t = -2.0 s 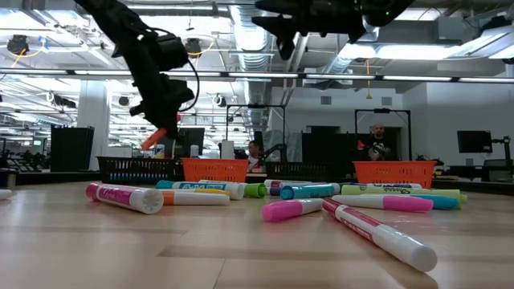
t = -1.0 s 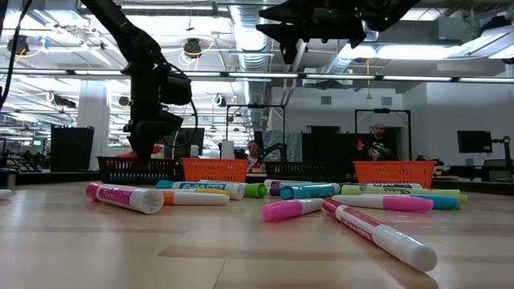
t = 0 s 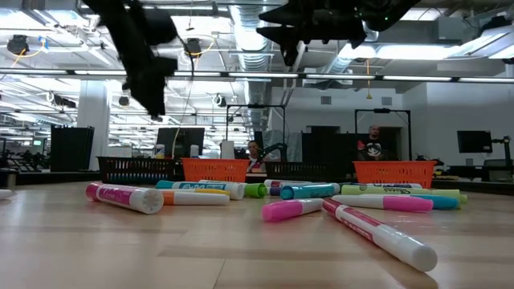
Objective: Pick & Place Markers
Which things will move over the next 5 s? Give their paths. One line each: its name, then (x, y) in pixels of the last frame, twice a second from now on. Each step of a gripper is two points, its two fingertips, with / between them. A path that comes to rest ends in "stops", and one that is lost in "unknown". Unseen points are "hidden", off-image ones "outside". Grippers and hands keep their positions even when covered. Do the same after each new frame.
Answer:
robot's left gripper: (155, 119)/(162, 118) (160, 43)/(166, 31) (143, 22)/(146, 8) (156, 30)/(159, 17) (165, 32)/(168, 19) (165, 30)/(169, 17) (166, 27)/(169, 13) (167, 21)/(168, 5) (168, 6)/outside (158, 11)/outside (167, 25)/(158, 2)
robot's right gripper: (260, 20)/(257, 30) (263, 9)/(258, 21) outside/(302, 9) (373, 42)/(366, 54) (391, 55)/(384, 68) (395, 47)/(389, 59) (395, 25)/(385, 39) (393, 35)/(385, 51) (408, 39)/(398, 55) (410, 37)/(402, 51) (394, 41)/(390, 54)

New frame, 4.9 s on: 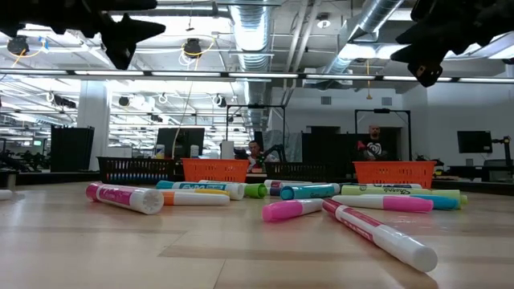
robot's left gripper: (166, 26)/(158, 4) (167, 26)/(159, 3) (167, 24)/(159, 2) (167, 22)/outside (167, 22)/outside (169, 26)/(161, 3) (198, 46)/(194, 22) (229, 58)/(226, 29) (244, 54)/(242, 28) (238, 28)/(236, 4) (188, 15)/outside
robot's right gripper: (396, 44)/(391, 57) (392, 45)/(388, 57) (387, 31)/(382, 44) (382, 29)/(376, 43) (366, 10)/(361, 25) (362, 21)/(357, 36) (362, 19)/(357, 34) (362, 19)/(357, 34) (362, 19)/(357, 33) (364, 17)/(356, 32) (330, 36)/(323, 48)

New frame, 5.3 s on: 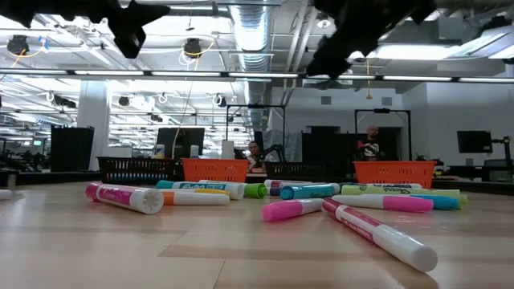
teal highlighter: (310, 191) (310, 191) (310, 191) (310, 191) (312, 192) (314, 191) (305, 145) (260, 64) (227, 7) hidden hidden
yellow Sharpie highlighter: (404, 195) (404, 195) (404, 195) (405, 195) (408, 195) (411, 196) (420, 197) stops
robot's left gripper: (171, 9)/outside (166, 10)/outside (163, 14)/outside (163, 16)/outside (163, 16)/outside (163, 17)/outside (163, 18)/outside (164, 14)/outside (165, 9)/outside outside outside
robot's right gripper: (313, 62)/(304, 73) (314, 109)/(301, 117) (329, 150)/(313, 154) (319, 179)/(305, 179) (327, 199)/(314, 197) (331, 199)/(327, 198) (315, 146)/(311, 146) (271, 68)/(269, 71) outside outside outside

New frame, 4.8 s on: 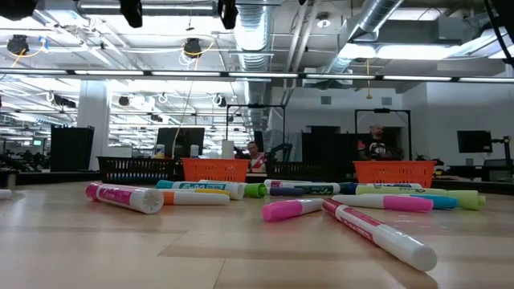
teal highlighter: hidden hidden hidden hidden (179, 2) (167, 51) (169, 87) (160, 122) (145, 146) (142, 157) hidden
robot's left gripper: outside outside outside outside outside (176, 47)/(176, 42) (181, 83)/(182, 80) (166, 127)/(167, 126) (151, 147)/(152, 147) (144, 162)/(144, 162) (146, 155)/(147, 157)
robot's right gripper: outside outside outside outside outside outside outside/(265, 8) outside/(296, 14) (298, 3)/(298, 19) (303, 5)/(303, 20) (303, 9)/(304, 24)

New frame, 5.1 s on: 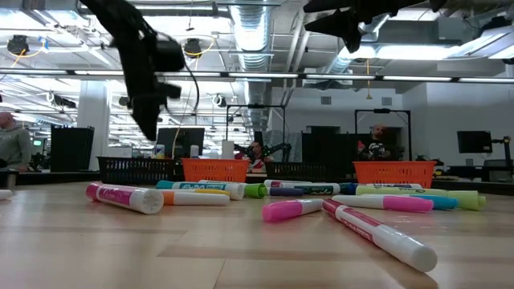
yellow Sharpie highlighter: (420, 197) (420, 197) (420, 197) (420, 197) (420, 197) (420, 197) (420, 197) (412, 195) (403, 193) (365, 134) (326, 68)
robot's left gripper: (150, 142)/(152, 143) (172, 56)/(176, 48) outside outside outside outside stops
robot's right gripper: (304, 14)/(305, 29) (306, 19)/(307, 34) (316, 17)/(314, 34) (388, 55)/(383, 70) (412, 80)/(405, 103) (418, 154)/(415, 164) (415, 196)/(413, 199) (394, 199)/(395, 199) (388, 198)/(388, 199) (355, 152)/(356, 154) outside

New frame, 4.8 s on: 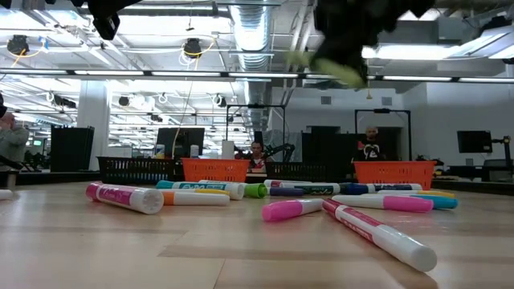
yellow Sharpie highlighter: (326, 68) hidden hidden hidden hidden (194, 0) (194, 0) (194, 0) (196, 0) (202, 0) (209, 0)
robot's left gripper: outside outside (160, 1)/outside outside outside outside outside outside outside outside outside
robot's right gripper: (309, 57)/(310, 62) outside outside outside outside outside outside outside outside outside outside

